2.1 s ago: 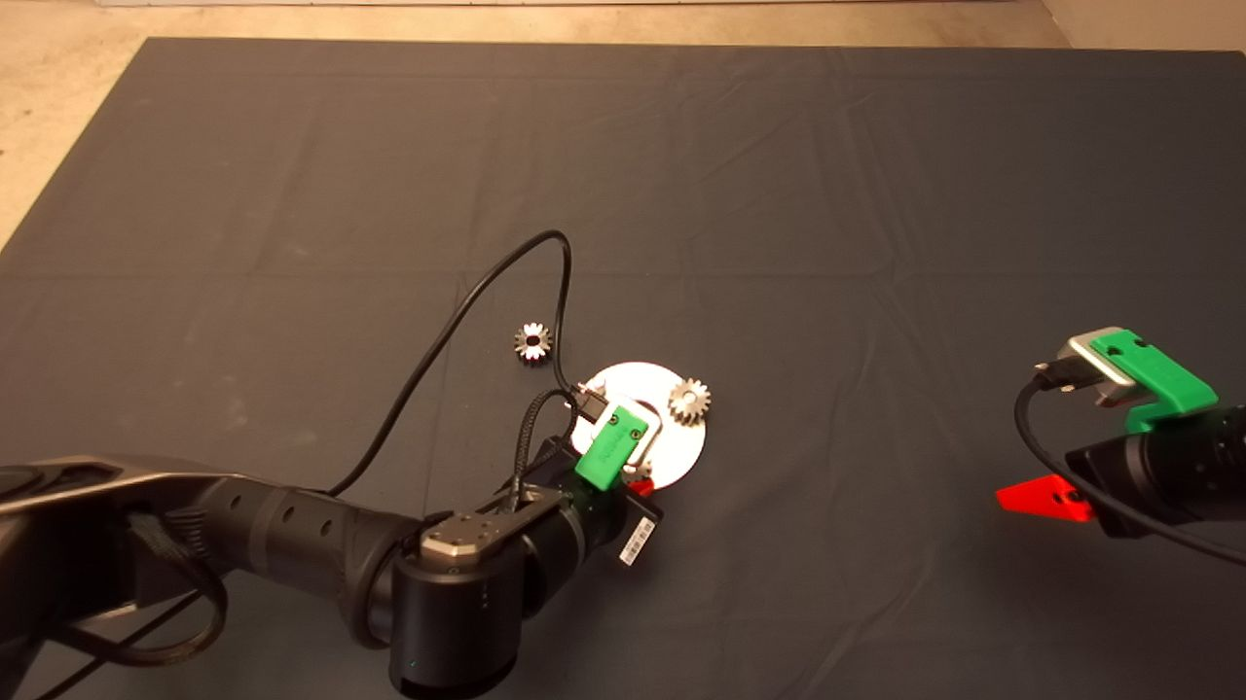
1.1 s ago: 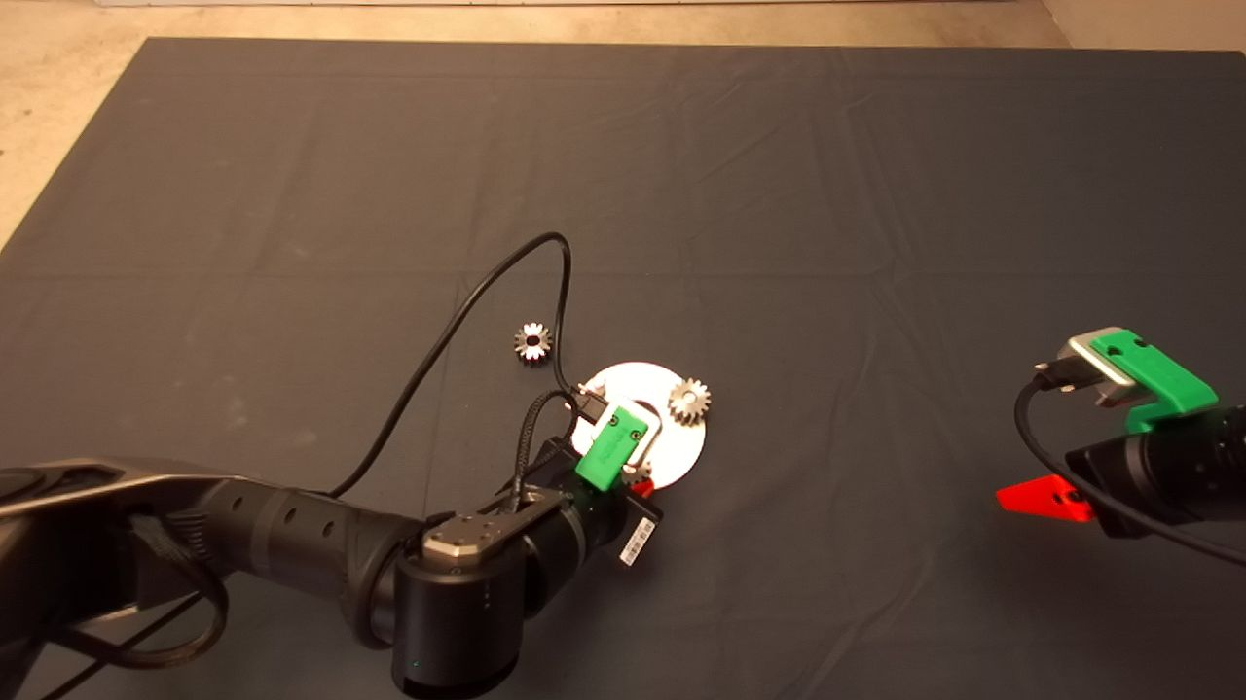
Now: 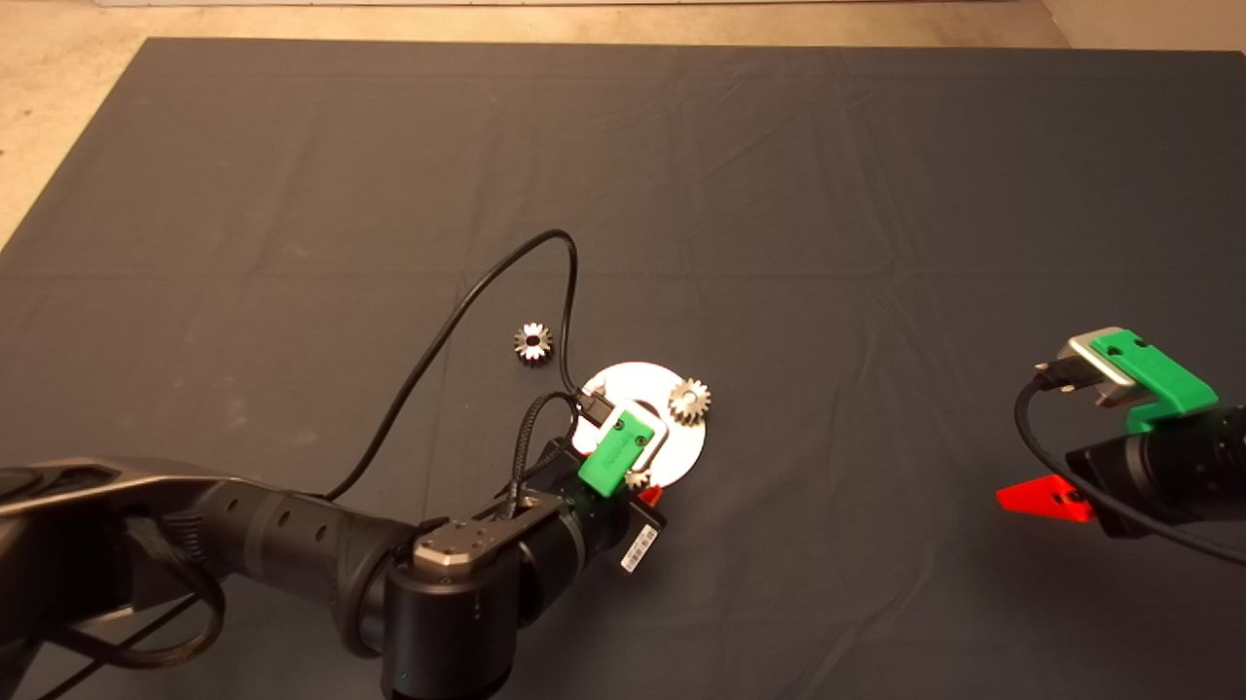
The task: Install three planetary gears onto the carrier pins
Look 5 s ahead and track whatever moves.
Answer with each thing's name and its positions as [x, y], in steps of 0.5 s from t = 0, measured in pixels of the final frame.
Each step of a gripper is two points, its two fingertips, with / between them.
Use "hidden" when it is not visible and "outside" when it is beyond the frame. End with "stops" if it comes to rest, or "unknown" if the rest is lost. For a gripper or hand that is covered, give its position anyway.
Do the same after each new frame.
robot's left gripper: [616, 461]/[651, 486] [563, 427]/[602, 455] [493, 361]/[533, 388] [484, 350]/[523, 374] [501, 347]/[540, 369] [504, 343]/[542, 364] [510, 340]/[548, 360] [519, 340]/[557, 359] stops
robot's right gripper: [1020, 504]/[1102, 484] [1021, 504]/[1103, 484] [1017, 510]/[1098, 487] [1025, 525]/[1105, 502] [1027, 531]/[1107, 508] [1026, 534]/[1106, 511] [1024, 538]/[1103, 515] [1025, 540]/[1104, 517] stops

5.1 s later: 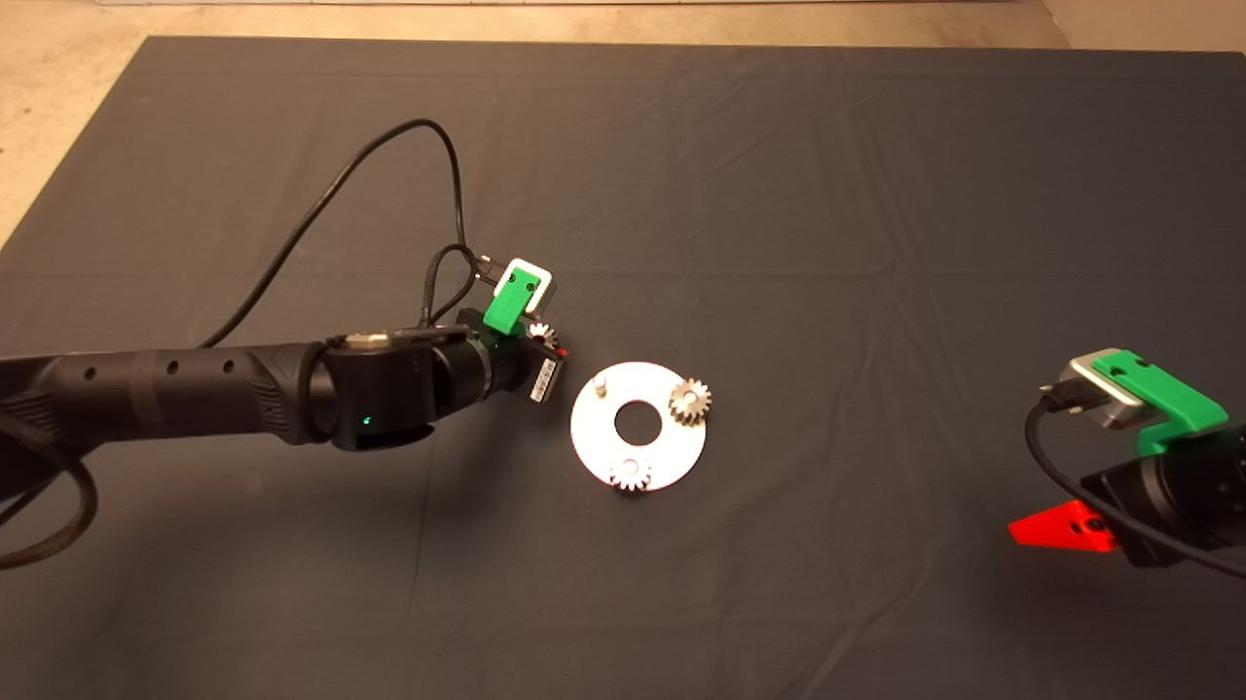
small silver gear: [537, 338] [539, 338] [539, 338] [528, 345] [549, 349] [577, 350] [589, 349] [581, 354] [588, 360] [604, 371] [603, 371]
robot's left gripper: [527, 339]/[556, 353] [528, 339]/[553, 352] [530, 340]/[551, 351] [519, 345]/[537, 353] [539, 352]/[557, 363] [578, 352]/[596, 363] [577, 345]/[595, 356] [573, 356]/[591, 366] [588, 361]/[606, 371] [597, 374]/[614, 384] [595, 369]/[613, 379]
robot's right gripper: [1034, 540]/[1114, 517] [1034, 540]/[1114, 517] [1034, 539]/[1114, 516] [1034, 539]/[1114, 516] [1037, 539]/[1117, 516] [1041, 540]/[1121, 517] [1049, 540]/[1129, 518] [1054, 529]/[1135, 508] [1064, 530]/[1146, 510] [1084, 534]/[1167, 514] [1088, 530]/[1172, 511]

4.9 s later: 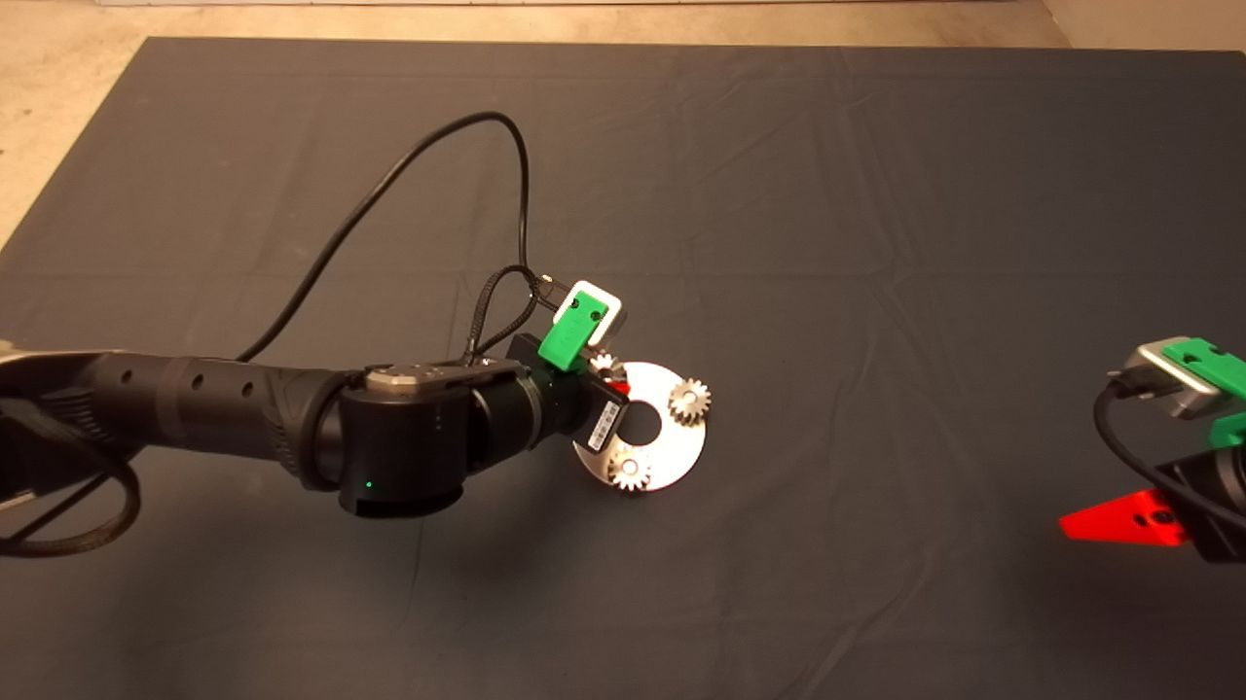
robot's right gripper: [1086, 534]/[1170, 514] [1089, 534]/[1173, 514] [1095, 536]/[1178, 516] [1113, 543]/[1198, 524] [1118, 536]/[1203, 517] [1120, 539]/[1205, 520] [1120, 539]/[1204, 520] [1109, 537]/[1190, 518] stops

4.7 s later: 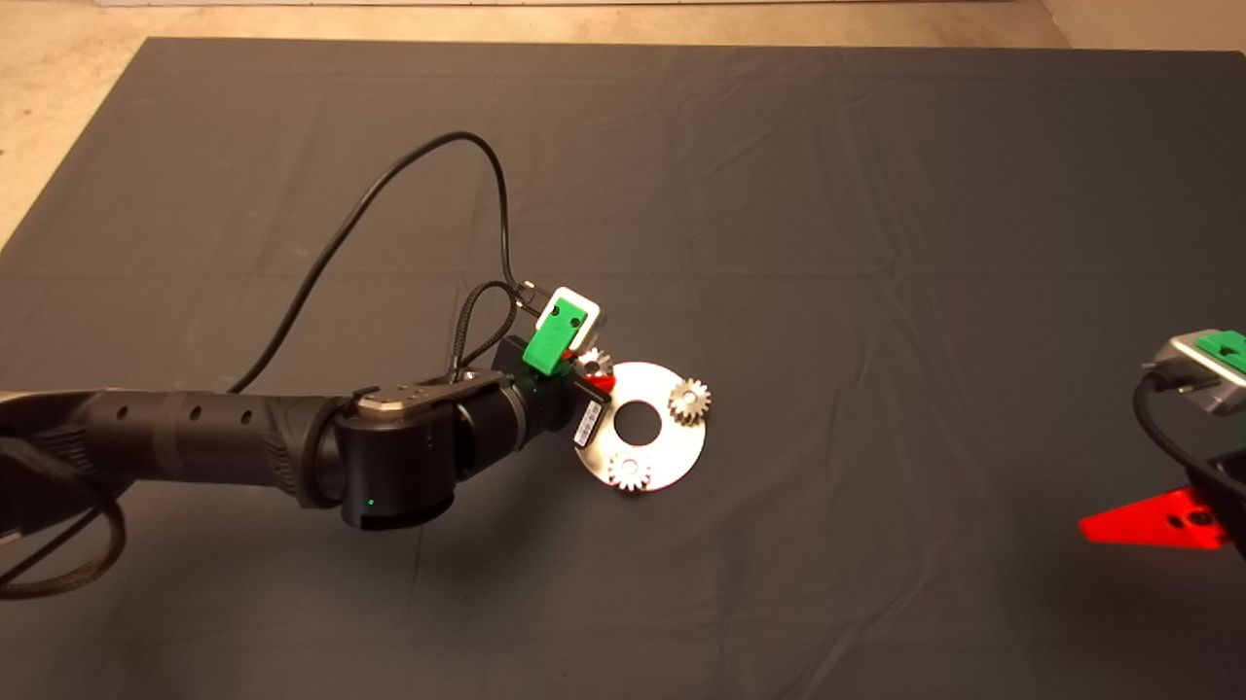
robot's left gripper: [584, 369]/[599, 378] [583, 369]/[599, 378] [584, 371]/[600, 380] [584, 371]/[599, 381] [583, 372]/[599, 381] [581, 378]/[597, 387] [583, 378]/[599, 387] [588, 380]/[604, 389] [588, 379]/[604, 389] [585, 378]/[607, 391] [576, 394]/[607, 413]

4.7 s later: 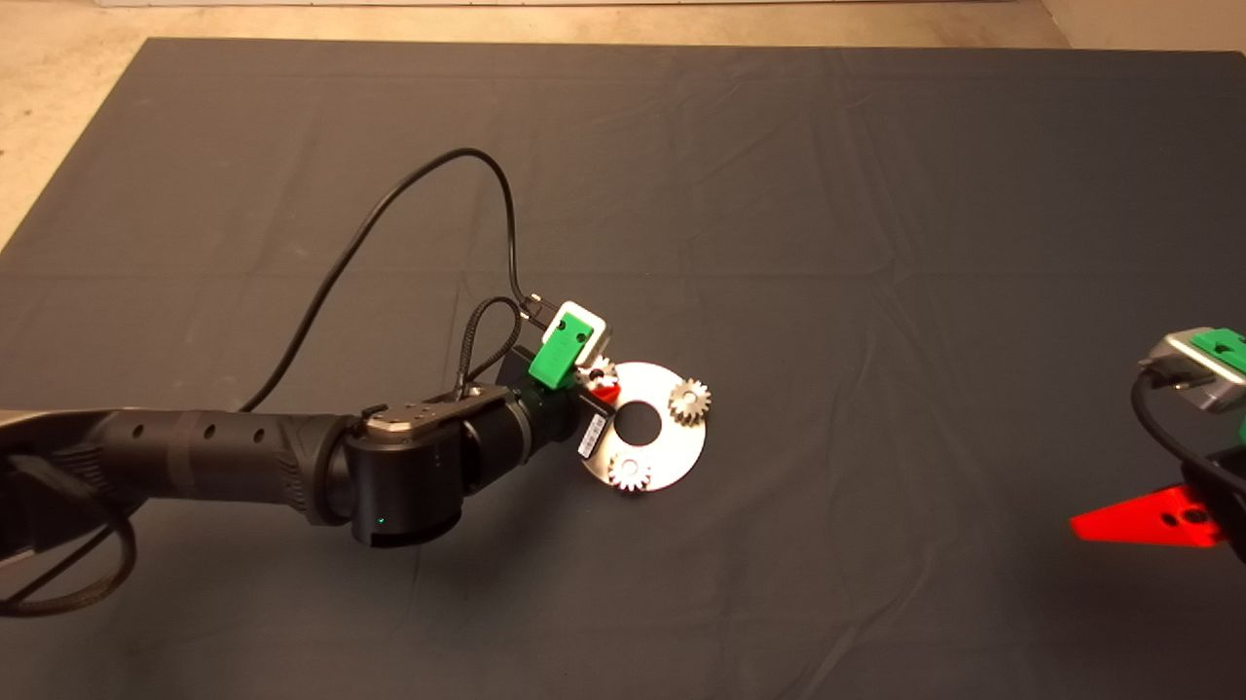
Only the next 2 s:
robot's left gripper: [584, 377]/[608, 392] [574, 393]/[608, 414] [524, 370]/[561, 393] [397, 561]/[443, 583] [350, 615]/[401, 632]
robot's right gripper: [1097, 533]/[1174, 514] [1097, 533]/[1174, 514] [1057, 530]/[1126, 497] [992, 546]/[1065, 513] [1005, 657]/[1083, 638]

